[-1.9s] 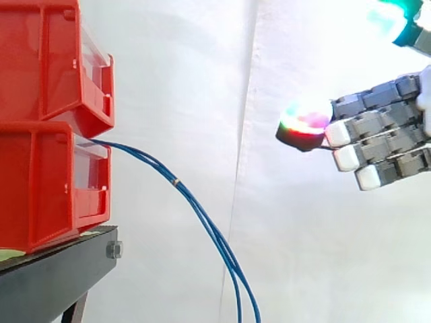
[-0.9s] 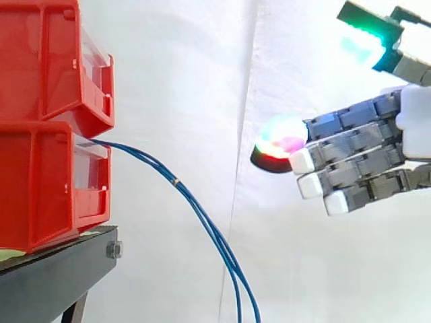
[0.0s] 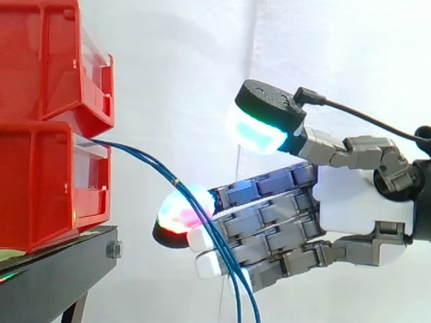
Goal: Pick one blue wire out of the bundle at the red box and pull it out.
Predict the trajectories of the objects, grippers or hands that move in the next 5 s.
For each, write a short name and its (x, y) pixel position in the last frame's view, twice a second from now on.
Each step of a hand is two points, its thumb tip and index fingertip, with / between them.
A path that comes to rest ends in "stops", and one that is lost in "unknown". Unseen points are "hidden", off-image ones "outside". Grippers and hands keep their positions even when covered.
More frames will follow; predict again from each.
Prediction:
blue wire: (197, 209) (197, 209) (197, 209) (203, 206) (209, 202) (204, 205) (198, 208) (199, 207) (199, 205) stops
blue wire: (203, 213) (203, 213) (203, 213) (211, 211) (218, 207) (211, 210) (205, 213) (206, 212) (207, 210) (208, 210) (210, 209)
blue wire: (202, 210) (202, 210) (202, 210) (209, 207) (216, 203) (210, 206) (204, 209) (205, 208) (205, 207) (207, 207) (209, 206)
five-fingered robot hand: (239, 129)/(174, 203) (229, 140)/(158, 212) (220, 140)/(150, 205) (212, 152)/(152, 201) (208, 145)/(154, 191) (202, 159)/(153, 193) (195, 172)/(152, 195) (191, 176)/(150, 189) (188, 174)/(148, 182) (190, 161)/(151, 186) (190, 161)/(155, 186)

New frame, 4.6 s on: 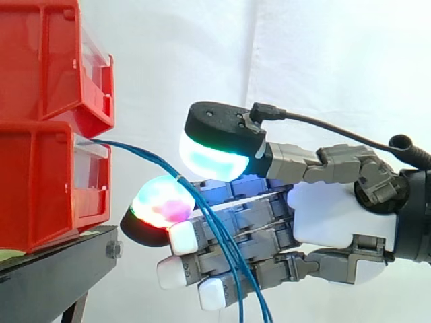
blue wire: (200, 205) (202, 204) (204, 203) (205, 201) (211, 201) (218, 199) (229, 190) (241, 182) (243, 179) (243, 178) (246, 175)
blue wire: (209, 211) (211, 209) (213, 207) (215, 205) (219, 206) (224, 205) (235, 195) (246, 185) (249, 181) (249, 179) (252, 176)
blue wire: (207, 207) (209, 206) (211, 205) (213, 204) (217, 204) (222, 203) (233, 193) (244, 184) (246, 181) (246, 179) (250, 177)
five-fingered robot hand: (191, 158)/(152, 188) (189, 161)/(155, 185) (188, 165)/(158, 183) (187, 168)/(162, 180) (193, 173)/(171, 184) (199, 173)/(179, 185) (203, 158)/(184, 171) (207, 143)/(190, 156) (207, 139)/(192, 153) (206, 138)/(193, 152) (207, 135)/(193, 152)

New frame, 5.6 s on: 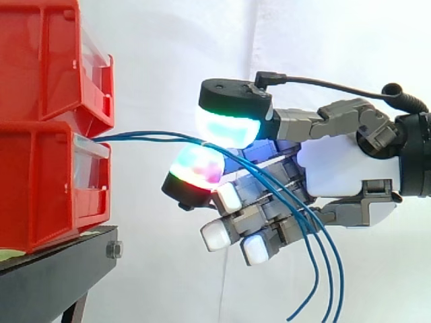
blue wire: (252, 172) (246, 173) (246, 182) (241, 182) (244, 182) (243, 183) (241, 182) (247, 176) stops
blue wire: (260, 174) (251, 178) (249, 184) (247, 185) (248, 184) (247, 184) (247, 183) (252, 179) stops
blue wire: (256, 174) (250, 176) (248, 183) (245, 184) (247, 183) (245, 184) (244, 183) (250, 178) stops
five-fingered robot hand: (207, 130)/(191, 152) (205, 136)/(193, 153) (205, 144)/(191, 159) (208, 128)/(191, 165) (206, 141)/(193, 162) (209, 150)/(192, 161) (212, 154)/(191, 161) (209, 142)/(196, 156) (211, 144)/(195, 158) (213, 146)/(194, 158) (209, 143)/(197, 157)

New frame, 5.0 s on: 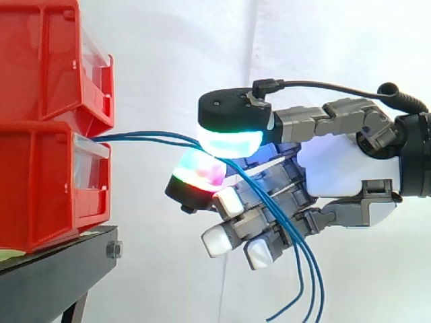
blue wire: (245, 177) (251, 173) (263, 164) (253, 172) (248, 174) (252, 172) (252, 172) (252, 172) (250, 174) stops
blue wire: (252, 182) (257, 174) (271, 167) (261, 175) (256, 178) (261, 178) (260, 179) stops
blue wire: (249, 180) (254, 175) (268, 168) (257, 176) (253, 179) (258, 178) (258, 178) (257, 178) (255, 180) stops
five-fingered robot hand: (209, 143)/(197, 157) (215, 136)/(194, 146) (210, 119)/(198, 143) (209, 132)/(200, 149) (211, 136)/(199, 150) (211, 126)/(195, 149) (210, 124)/(196, 150) (209, 122)/(197, 150) (210, 136)/(196, 149) stops

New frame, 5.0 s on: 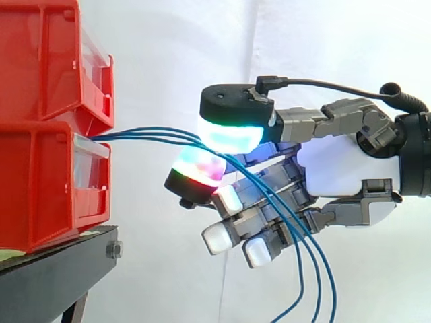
blue wire: (247, 173) (249, 174) (248, 175) (249, 173) (253, 170) (255, 169) (255, 168) (262, 174) (295, 155) (304, 149) (304, 149)
blue wire: (257, 180) (257, 184) (226, 192) (209, 198) (206, 201) (203, 201) (202, 201) (200, 204) stops
blue wire: (253, 179) (253, 181) (249, 183) (236, 188) (216, 194) (207, 196) (205, 196) (202, 200) (203, 203) stops
five-fingered robot hand: (209, 137)/(196, 151) (209, 138)/(196, 151) (211, 140)/(196, 151) (211, 137)/(197, 151) (208, 131)/(197, 150) (207, 129)/(200, 149) (207, 131)/(205, 149) (219, 143)/(217, 161) (269, 135)/(269, 152) (281, 131)/(282, 149) (282, 131)/(282, 149)

